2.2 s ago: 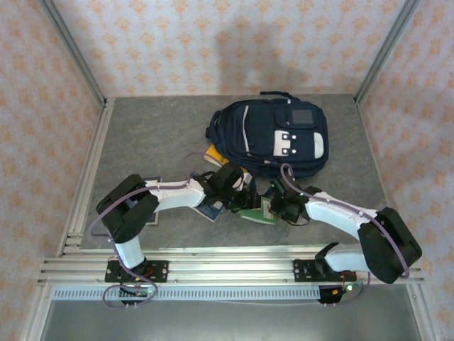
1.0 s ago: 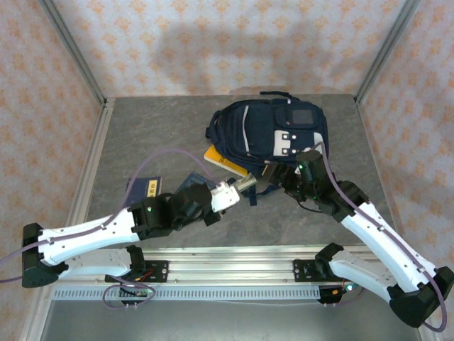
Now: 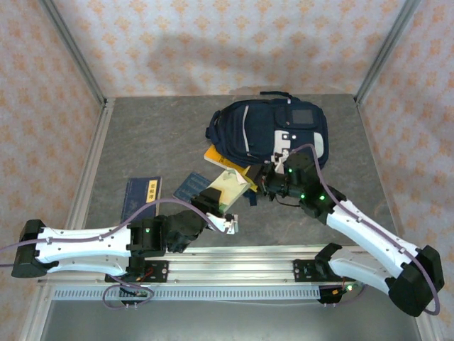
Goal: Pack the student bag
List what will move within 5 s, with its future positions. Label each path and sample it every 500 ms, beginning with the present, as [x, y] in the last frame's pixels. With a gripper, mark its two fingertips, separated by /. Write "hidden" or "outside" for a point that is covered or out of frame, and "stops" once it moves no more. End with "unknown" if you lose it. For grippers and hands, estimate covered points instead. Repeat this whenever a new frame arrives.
navy backpack: [270, 138] [270, 138] [270, 138] [270, 138] [270, 138] [270, 138] [270, 138] [270, 138] [273, 139] [272, 145] [270, 151]
light green book: [229, 190] [237, 186] [245, 183] [247, 178] [246, 174] [234, 172] [198, 182] [188, 189] [188, 189] [196, 179] [213, 156]
robot's left gripper: [223, 189]/[224, 193] [214, 177]/[224, 199] [200, 174]/[219, 181] [221, 184]/[229, 172] [232, 182]/[236, 173] [231, 177]/[232, 175] [188, 184]/[190, 183] [179, 191]/[182, 189] [181, 190]/[185, 188] [185, 181]/[189, 180] [203, 154]/[207, 153]
robot's right gripper: [243, 174]/[244, 178] [259, 170]/[259, 171] [268, 166]/[268, 167] [270, 160]/[270, 161] [268, 161]/[268, 162] [263, 162]/[264, 166] [249, 143]/[265, 149] [234, 132]/[252, 132] [242, 134]/[242, 134] [257, 132]/[257, 132] [259, 136]/[259, 136]

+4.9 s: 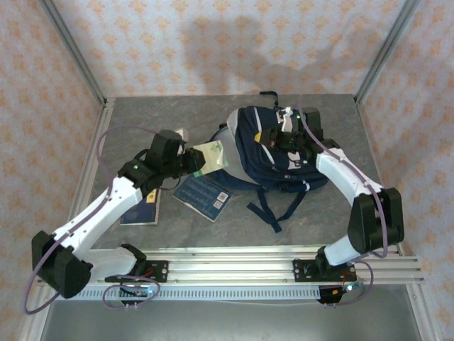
navy backpack: [270, 151] [268, 153] [265, 156] [270, 156] [276, 157] [297, 157] [317, 160] stops
light green book: [209, 158] [229, 148] [254, 146] hidden hidden hidden hidden hidden hidden hidden hidden
robot's left gripper: [199, 159]/[202, 158] [218, 150]/[221, 149] [243, 149]/[246, 148] [272, 154]/[281, 148] [254, 149]/[268, 143] [221, 144]/[235, 139] [184, 174]/[198, 167] [179, 197]/[191, 189] [179, 205]/[189, 196] stops
robot's right gripper: [256, 138]/[257, 138] [264, 136]/[264, 136] [263, 136]/[263, 136] [267, 132]/[267, 132] [283, 134]/[283, 134] [294, 137]/[294, 137] [279, 135]/[288, 136] [219, 171]/[231, 169] [209, 182]/[220, 181] [202, 189]/[212, 188] [202, 193]/[210, 195]

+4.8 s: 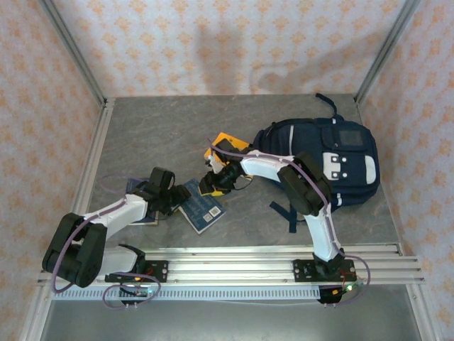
blue book with barcode: [197, 205] [207, 203] [209, 202] [211, 202] [210, 203] [209, 203] [208, 204] [206, 206] [206, 205] [206, 205] [207, 197]
robot's left gripper: [179, 204]/[188, 196] [180, 204]/[189, 195] [181, 201]/[190, 194] [189, 199]/[196, 194] [189, 202]/[197, 197] stops
robot's right gripper: [201, 194]/[210, 195] [198, 181]/[202, 187] [209, 179]/[215, 181] [221, 187]/[227, 188] [219, 191]/[225, 191] [217, 193]/[223, 194] [215, 194]/[222, 194] [216, 196]/[222, 197] [204, 188]/[209, 191] [210, 197]/[217, 200] [210, 197]/[211, 198]

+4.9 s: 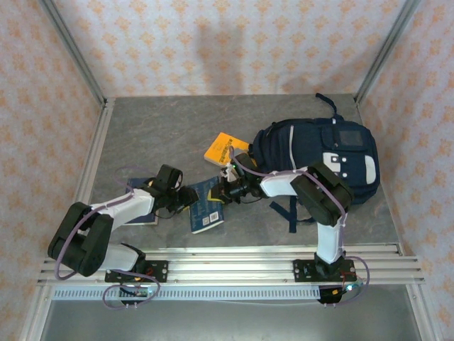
navy backpack: [319, 163] [319, 163] [319, 163] [319, 163] [319, 163] [319, 163] [319, 163] [319, 163] [316, 164] [294, 167] [285, 164]
blue book with barcode: [205, 205] [214, 167] [214, 142] [210, 140] [207, 144] [204, 161] [201, 177] [203, 180] [204, 179] [207, 168] [221, 161]
robot's left gripper: [190, 204]/[197, 200] [181, 186]/[196, 172] [185, 169]/[191, 151] [188, 154]/[191, 145] [190, 144]/[191, 143] [183, 155]/[185, 154] [188, 172]/[189, 171] [190, 175]/[192, 174] [191, 173]/[192, 173] [193, 161]/[194, 160] [207, 154]/[208, 153]
robot's right gripper: [209, 198]/[210, 199] [219, 161]/[220, 162] [219, 140]/[220, 141] [213, 138]/[213, 139] [214, 138]/[214, 142] [238, 138]/[247, 145] [271, 140]/[283, 142] [279, 144]/[294, 143] [285, 145]/[285, 145] [276, 146]/[276, 146] [277, 136]/[277, 136]

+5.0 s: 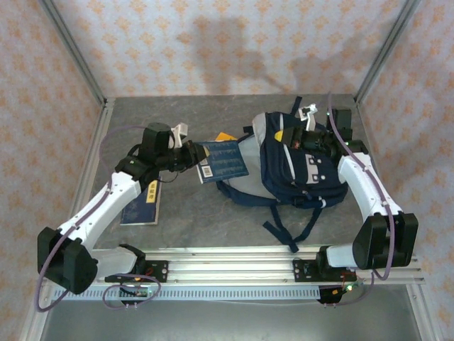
navy backpack: [285, 164] [270, 163] [270, 163] [270, 162] [273, 163] [290, 164] [299, 165] [308, 167] [314, 168] stops
blue book with barcode: [221, 161] [238, 157] [264, 153] hidden hidden hidden hidden hidden hidden hidden hidden
navy book with yellow label: [141, 201] [141, 201] [141, 201] [141, 201] [141, 201] [141, 201] [142, 201] [143, 201] [149, 199] [165, 197] [180, 195]
robot's left gripper: [206, 154]/[208, 153] [225, 150]/[227, 150] [251, 148]/[252, 147] [276, 159]/[282, 155] [247, 147]/[261, 138] [190, 145]/[207, 136] [145, 174]/[161, 161] [134, 187]/[148, 174] [158, 191]/[167, 175] [177, 179]/[187, 163] [166, 188]/[178, 176]
robot's right gripper: [277, 136]/[277, 136] [272, 132]/[272, 132] [272, 131]/[272, 131] [271, 130]/[271, 130] [273, 134]/[274, 134] [286, 136]/[286, 136] [283, 142]/[294, 142] [256, 145]/[263, 145] [232, 169]/[237, 169] [221, 180]/[226, 181] [204, 183]/[212, 186]

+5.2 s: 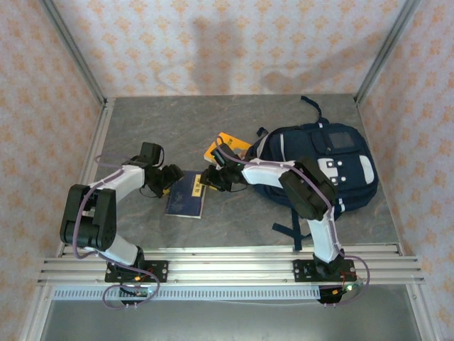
navy book with yellow label: [187, 194] [189, 195] [199, 198] [202, 194] [203, 193] [199, 182] [198, 169] [201, 166] [206, 167] [208, 165] [210, 163]
robot's left gripper: [168, 189]/[181, 178] [172, 192]/[185, 182] [180, 200]/[191, 189] [184, 191]/[194, 180] [189, 191]/[195, 182] [190, 183]/[191, 182] [189, 158]/[190, 158] [192, 161]/[193, 160] [194, 160]/[195, 160] [195, 161]/[196, 160] [192, 161]/[199, 155]
robot's right gripper: [202, 183]/[210, 186] [200, 183]/[208, 185] [203, 182]/[210, 184] [205, 181]/[211, 183] [206, 182]/[211, 183] [210, 181]/[220, 184] [210, 160]/[220, 168] [216, 153]/[218, 156] [212, 154]/[214, 158] [212, 154]/[212, 155] [221, 145]/[221, 146]

